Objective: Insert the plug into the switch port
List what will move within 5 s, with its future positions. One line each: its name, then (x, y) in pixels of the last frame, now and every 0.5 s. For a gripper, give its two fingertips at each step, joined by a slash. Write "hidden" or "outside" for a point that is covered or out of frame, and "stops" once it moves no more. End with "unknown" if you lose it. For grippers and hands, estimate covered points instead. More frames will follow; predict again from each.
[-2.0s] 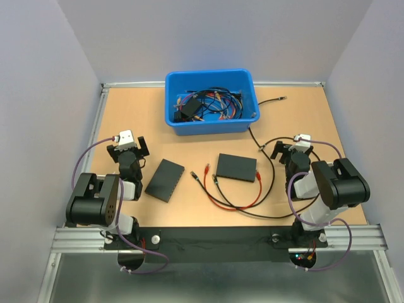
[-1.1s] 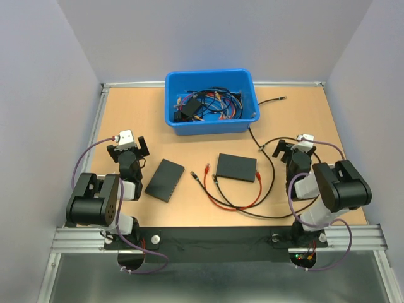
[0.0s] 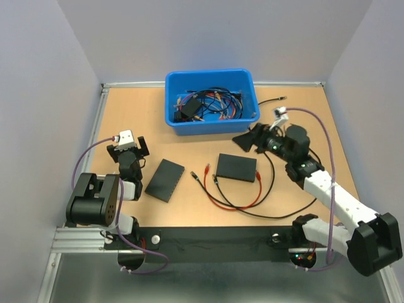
black ethernet cable: (275, 181) (275, 181) (275, 181) (275, 181) (275, 181) (275, 181) (274, 179) (271, 175) stops
robot's left gripper: (119, 144)/(138, 139) (119, 144)/(138, 139) (115, 137)/(135, 131) (104, 131)/(121, 120) (124, 138)/(139, 129) (129, 141)/(145, 132) (142, 142)/(159, 136) (182, 144)/(196, 142) (201, 150)/(210, 147) (211, 153)/(214, 152) (214, 151)/(215, 151)
robot's right gripper: (232, 139)/(244, 138) (213, 179)/(223, 176) (217, 186)/(226, 183) (217, 184)/(224, 182) (216, 183)/(222, 181) (215, 183)/(220, 182) (217, 182)/(217, 182) (213, 170)/(213, 170) (213, 168)/(213, 168) (214, 166)/(214, 166) (211, 166)/(219, 161)

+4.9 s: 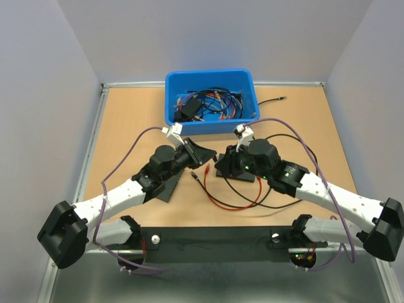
black ethernet cable: (271, 173) (271, 172) (271, 172) (271, 172) (271, 173) (274, 175) (272, 179) (268, 182) (269, 182) (271, 182) (267, 181)
robot's left gripper: (214, 151)/(215, 151) (215, 150)/(215, 149) (215, 150)/(216, 149) (214, 150)/(215, 150) (214, 151)/(215, 151) (205, 158)/(212, 154) (166, 160)/(178, 151) (150, 171)/(163, 160) (154, 166)/(168, 158) (169, 164)/(184, 160) (155, 165)/(169, 157)
robot's right gripper: (213, 166)/(218, 164) (211, 163)/(218, 160) (212, 160)/(217, 157) (213, 158)/(217, 157) (213, 159)/(215, 158) (219, 170)/(220, 169) (217, 182)/(219, 181) (200, 199)/(201, 198) (203, 193)/(205, 192) (214, 190)/(216, 189) (201, 195)/(202, 194)

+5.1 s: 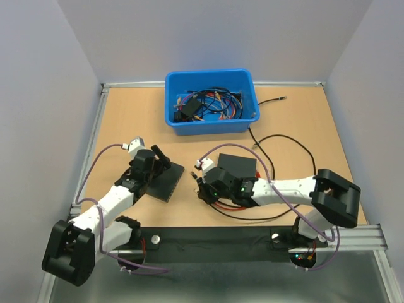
black network switch: (165, 181) (165, 181) (167, 181) (169, 179) (170, 178) stops
black ethernet cable: (265, 181) (257, 181) (256, 180) stops
robot's left gripper: (153, 168)/(168, 159) (154, 174)/(167, 164) (159, 171)/(171, 163) (162, 168)/(175, 161) (163, 166)/(176, 159) (166, 164)/(178, 158) (168, 163)/(180, 158) (170, 161)/(181, 156) stops
robot's right gripper: (198, 195)/(200, 194) (187, 196)/(188, 195) (186, 194)/(187, 193) (186, 189)/(187, 188) stops

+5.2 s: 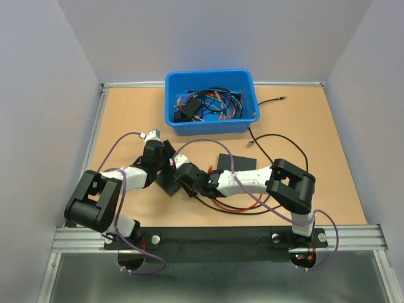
black network switch: (171, 175) (171, 175) (171, 174) (170, 172) (170, 167) (170, 163) (171, 163) (179, 168) (183, 170) stops
black ethernet cable: (254, 177) (254, 177) (254, 177) (253, 176) (252, 175) (251, 173) (252, 173) (257, 171) (260, 170) stops
robot's left gripper: (171, 160)/(180, 156) (171, 160)/(180, 156) (171, 160)/(180, 156) (171, 159)/(179, 155) (171, 154)/(178, 150) (170, 151)/(177, 148) (171, 151)/(178, 148) (175, 157)/(181, 154) (177, 160)/(185, 156) (169, 164)/(179, 159) (172, 167)/(181, 162)
robot's right gripper: (186, 186)/(188, 185) (186, 186)/(188, 185) (185, 184)/(187, 183) (185, 184)/(186, 183) (183, 178)/(185, 177) (183, 174)/(184, 173) (184, 174)/(186, 173) (191, 176)/(196, 172) (195, 174)/(207, 167) (201, 186)/(210, 178) (202, 188)/(206, 184)

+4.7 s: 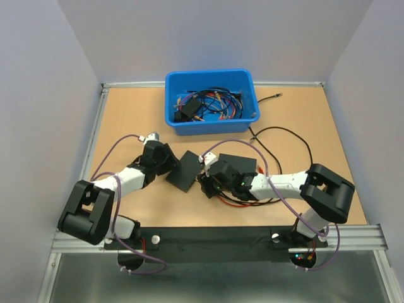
black network switch: (185, 171) (185, 171) (184, 169) (180, 165) (177, 162) (176, 160) (176, 159) (175, 161) (171, 163) (161, 166) (157, 166)
black ethernet cable: (261, 169) (261, 169) (260, 169) (258, 167) (255, 166) (254, 165) (254, 165) (254, 165) (253, 165) (247, 164) (244, 163)
robot's left gripper: (169, 166)/(179, 161) (175, 165)/(183, 161) (175, 162)/(183, 158) (173, 157)/(182, 153) (169, 153)/(177, 149) (170, 152)/(178, 149) (170, 151)/(178, 148) (170, 152)/(178, 149) (167, 154)/(176, 150) (151, 162)/(165, 154) (147, 168)/(161, 160)
robot's right gripper: (202, 188)/(209, 182) (202, 185)/(203, 184) (201, 183)/(201, 183) (197, 179)/(197, 179) (192, 175)/(192, 175) (194, 172)/(194, 172) (193, 169)/(193, 169) (194, 172)/(194, 172) (194, 173)/(194, 173) (183, 172)/(183, 172) (181, 170)/(181, 170)

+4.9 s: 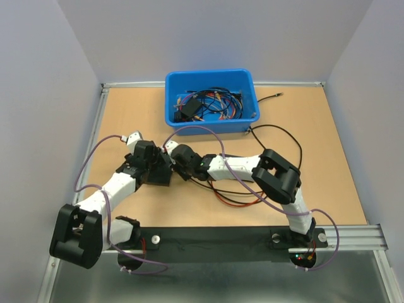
black network switch: (158, 167) (153, 162) (145, 157) (129, 149) (116, 143) stops
black network switch: (236, 167) (236, 167) (236, 167) (236, 167) (236, 167) (236, 167) (236, 167) (236, 167) (236, 167) (235, 166) (223, 160)
black ethernet cable: (245, 163) (241, 162) (236, 162) (219, 167) (202, 173) (202, 173) (202, 173) (203, 173) (205, 172) (204, 172) (201, 171)
red ethernet cable: (238, 189) (238, 189) (238, 189) (238, 189) (238, 189) (238, 189) (238, 189) (238, 189) (238, 189) (237, 188) (229, 184)
robot's left gripper: (147, 166)/(161, 159) (146, 169)/(161, 161) (134, 153)/(150, 142) (130, 155)/(145, 144) (129, 156)/(145, 144) (129, 157)/(144, 146) (153, 164)/(166, 156) (194, 161)/(207, 156) (208, 159)/(222, 156) (211, 160)/(223, 157) (206, 164)/(219, 162)
robot's right gripper: (181, 171)/(181, 171) (180, 170)/(180, 170) (167, 166)/(167, 166) (140, 161)/(140, 161) (122, 159)/(135, 152) (145, 160)/(160, 150) (197, 159)/(215, 153) (233, 164)/(252, 170) (241, 170)/(259, 177) (237, 167)/(254, 174) (225, 160)/(238, 163)

